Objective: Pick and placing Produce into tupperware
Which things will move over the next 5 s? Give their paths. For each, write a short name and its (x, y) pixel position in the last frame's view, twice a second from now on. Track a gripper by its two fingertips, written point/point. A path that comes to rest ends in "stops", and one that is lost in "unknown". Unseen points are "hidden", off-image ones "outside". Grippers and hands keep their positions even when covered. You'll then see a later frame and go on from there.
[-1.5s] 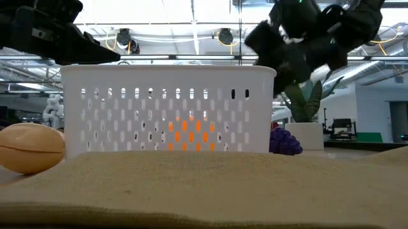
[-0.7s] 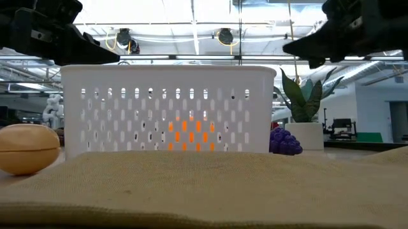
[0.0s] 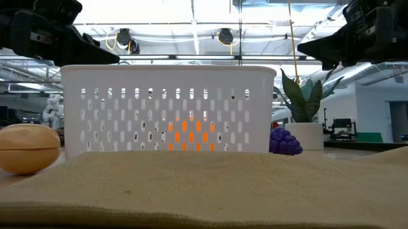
robot's left gripper: (119, 58)/(118, 58) (119, 59)/(117, 59) (87, 77)/(83, 75) (39, 65)/(32, 63) (19, 102)/(9, 100) (22, 93)/outside (48, 104)/outside (53, 132)/outside (71, 145)/outside (71, 140)/outside (71, 139)/outside
robot's right gripper: (298, 43)/(298, 43) (310, 31)/(310, 31) (312, 30)/(312, 30) (312, 32)/(312, 32) (312, 34)/(312, 34) stops

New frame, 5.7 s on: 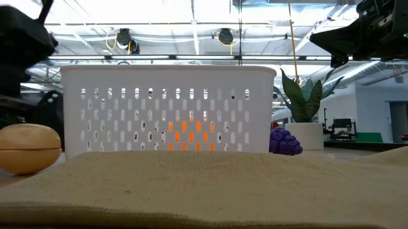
tan toy potato: (27, 149) (31, 149) (31, 149) (34, 148) (31, 99) (24, 40) (45, 5) (66, 11) (91, 16) (143, 10) (172, 50)
robot's left gripper: (78, 148)/outside (91, 162)/outside (89, 165)/outside (82, 167)/outside (49, 163)/outside (44, 76)/outside (71, 18)/(35, 2) (91, 22)/(64, 14) (110, 28)/(94, 17) (159, 11)/outside (178, 77)/(165, 70)

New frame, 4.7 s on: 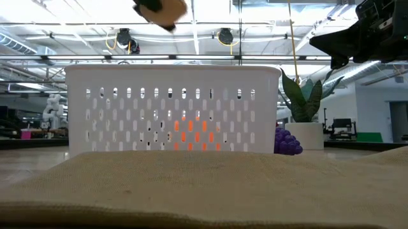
tan toy potato: (164, 7) (170, 70) (179, 90) (184, 94) (180, 100) (178, 105) (172, 115) (168, 117) (165, 123) (156, 131) (147, 140)
orange toy fruit: (195, 139) (195, 139) (195, 139) (195, 139) (195, 139) (195, 139) (199, 139) (202, 139) (203, 139) stops
robot's left gripper: (174, 27)/(163, 13) (172, 100)/(153, 97) (183, 103)/(165, 102) (191, 103)/(178, 100) (180, 113)/(169, 110) (180, 117)/(167, 115) (177, 129)/(159, 131) (176, 129)/(155, 131) (177, 131)/(156, 133) (176, 136)/(156, 138) (178, 136)/(150, 136)

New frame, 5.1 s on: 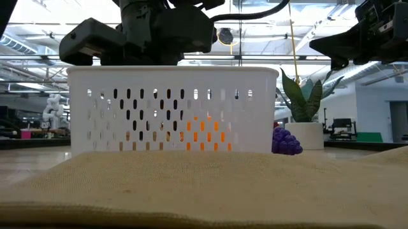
robot's left gripper: (178, 136)/(150, 136) (182, 105)/(163, 105) (176, 79)/(175, 79) outside (147, 17)/(147, 17) (131, 18)/(131, 18) (96, 17)/(96, 17) (100, 31)/(100, 31) (87, 26)/(87, 26) (89, 33)/(89, 33) (90, 35)/(90, 35)

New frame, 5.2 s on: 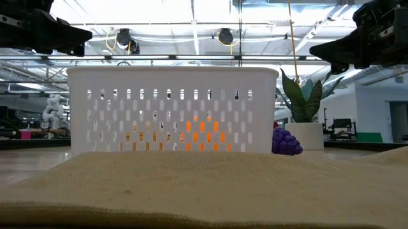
robot's right gripper: (311, 49)/(311, 49) (311, 49)/(311, 49) (311, 41)/(311, 41) (311, 41)/(311, 41) (306, 44)/(306, 44) (281, 27)/(281, 27) (262, 38)/(262, 38) (259, 51)/(259, 51) (269, 79)/(271, 84) (274, 89)/(281, 103) (273, 118)/(281, 128)

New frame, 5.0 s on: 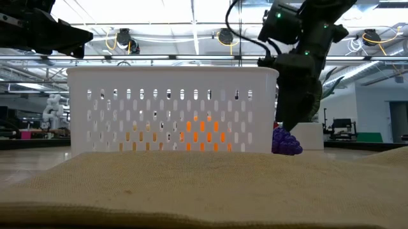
purple toy grapes: (281, 142) (281, 142) (281, 142) (278, 117) (274, 92) (271, 67) (281, 47) (291, 39) (301, 48) (293, 37) (259, 27)
robot's right gripper: (273, 118)/(281, 128) (271, 147)/(280, 151) (270, 147)/(279, 150) (270, 147)/(274, 148) (266, 129)/(270, 133) (262, 68)/(261, 78) (273, 46)/(269, 57) (280, 27)/(273, 39) (298, 48)/(289, 56) (287, 34)/(277, 45) (242, 16)/(234, 28)

